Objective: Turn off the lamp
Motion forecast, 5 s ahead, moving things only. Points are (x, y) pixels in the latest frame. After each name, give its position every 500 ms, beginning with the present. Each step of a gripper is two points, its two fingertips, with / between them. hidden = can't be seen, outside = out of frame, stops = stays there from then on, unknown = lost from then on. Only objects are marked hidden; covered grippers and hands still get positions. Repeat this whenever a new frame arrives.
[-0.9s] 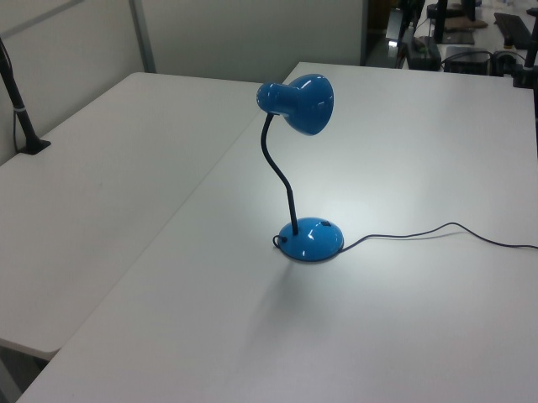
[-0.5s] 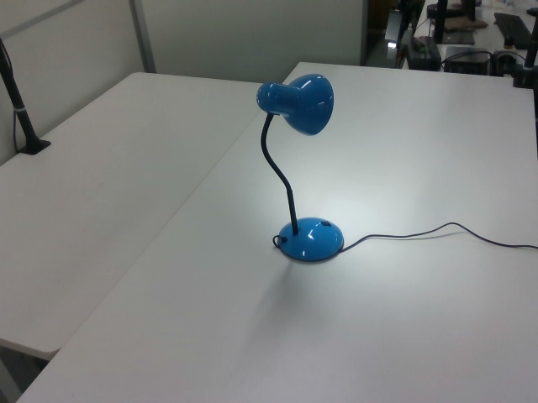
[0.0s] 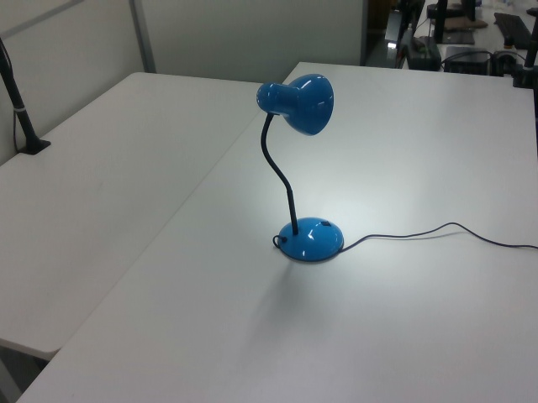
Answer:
gripper: (405, 45)/(392, 59) (405, 58)/(411, 72) (395, 100)/(403, 113) (368, 154)/(368, 154) (340, 189)/(340, 190) (328, 206)/(328, 206) (328, 216)/(328, 216) (330, 222)/(330, 222) (330, 223)/(330, 223) (337, 225)/(336, 225) (380, 202)/(379, 203)

